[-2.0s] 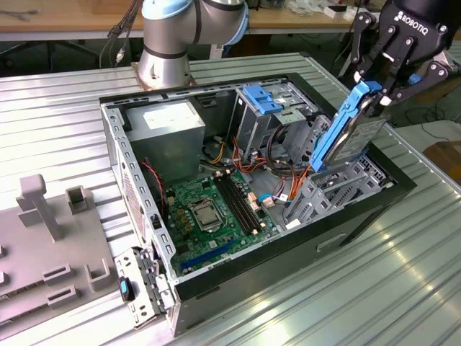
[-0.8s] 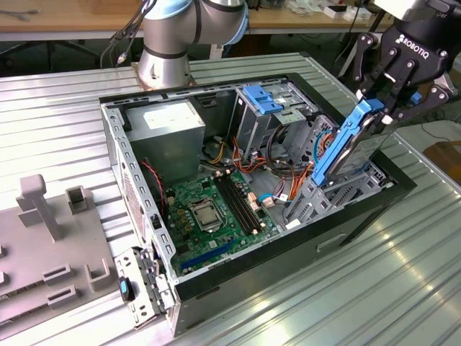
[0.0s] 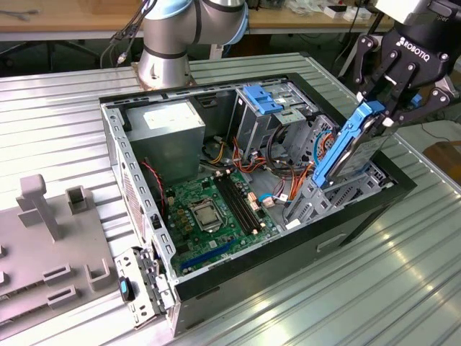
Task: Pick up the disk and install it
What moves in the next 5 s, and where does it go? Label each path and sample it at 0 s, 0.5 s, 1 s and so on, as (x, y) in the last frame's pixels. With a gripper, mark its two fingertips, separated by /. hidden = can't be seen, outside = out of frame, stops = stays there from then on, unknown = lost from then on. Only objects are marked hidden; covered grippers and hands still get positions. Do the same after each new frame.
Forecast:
hard drive in blue caddy: (365, 142) (365, 143) (364, 144) (363, 146) (362, 147) (361, 149) (360, 151) (358, 153) (356, 156) (353, 160) (351, 163)
gripper: (361, 118)/(375, 131) (361, 119)/(374, 132) (360, 120)/(373, 133) (359, 122)/(372, 135) (358, 124)/(371, 136) (357, 125)/(370, 138) (356, 127)/(369, 140) (354, 130)/(367, 142) (352, 132)/(365, 145) (350, 137)/(362, 149) (348, 139)/(360, 152)

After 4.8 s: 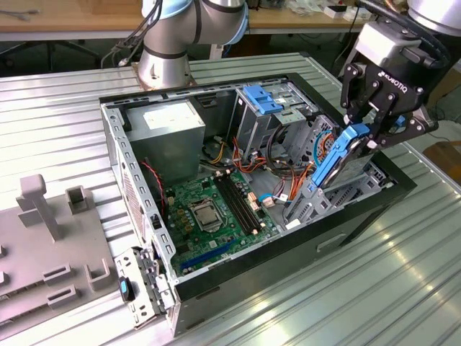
hard drive in blue caddy: (352, 161) (349, 164) (348, 167) (346, 170) (344, 172) (342, 174) (341, 174) stops
gripper: (348, 138)/(361, 151) (346, 142)/(358, 154) (344, 145)/(356, 157) (342, 148)/(354, 160) (341, 150)/(352, 162) (339, 152)/(351, 164) (339, 153)/(350, 165) (338, 153)/(350, 165) (338, 154)/(349, 166) stops

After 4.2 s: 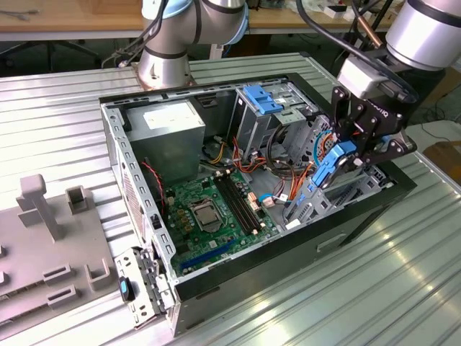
hard drive in blue caddy: (341, 176) (340, 177) (339, 178) (339, 178) (338, 179) (336, 182) (332, 187) (328, 191) (325, 196) (322, 200) (322, 200)
gripper: (338, 154)/(349, 167) (337, 156)/(348, 168) (335, 158)/(346, 170) (335, 158)/(346, 170) (335, 158)/(346, 170) (334, 156)/(348, 172) (333, 157)/(347, 172) (334, 156)/(348, 172) (337, 160)/(345, 169) (341, 164)/(341, 165) (341, 164)/(341, 165)

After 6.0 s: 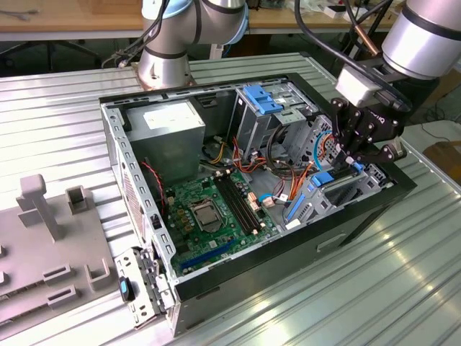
gripper: (341, 164)/(341, 165) (345, 163)/(345, 163) (349, 162)/(349, 162) (351, 161)/(352, 161) (358, 158)/(358, 158) (360, 155)/(360, 155) (354, 147)/(354, 147) (350, 142)/(350, 142) (350, 138)/(350, 138) (349, 133)/(349, 133) (347, 131)/(347, 131)

